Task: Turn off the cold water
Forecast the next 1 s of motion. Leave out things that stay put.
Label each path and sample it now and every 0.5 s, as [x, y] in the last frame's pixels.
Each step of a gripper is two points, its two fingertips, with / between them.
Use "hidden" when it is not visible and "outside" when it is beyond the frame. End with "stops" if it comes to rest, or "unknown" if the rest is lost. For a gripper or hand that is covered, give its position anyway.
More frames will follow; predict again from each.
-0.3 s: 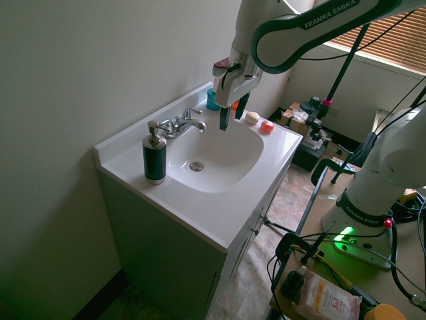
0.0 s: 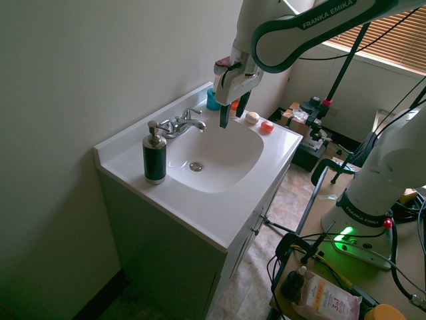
robot gripper: [224, 128]/[238, 117] [204, 117]/[221, 108] [192, 122]/[208, 112]

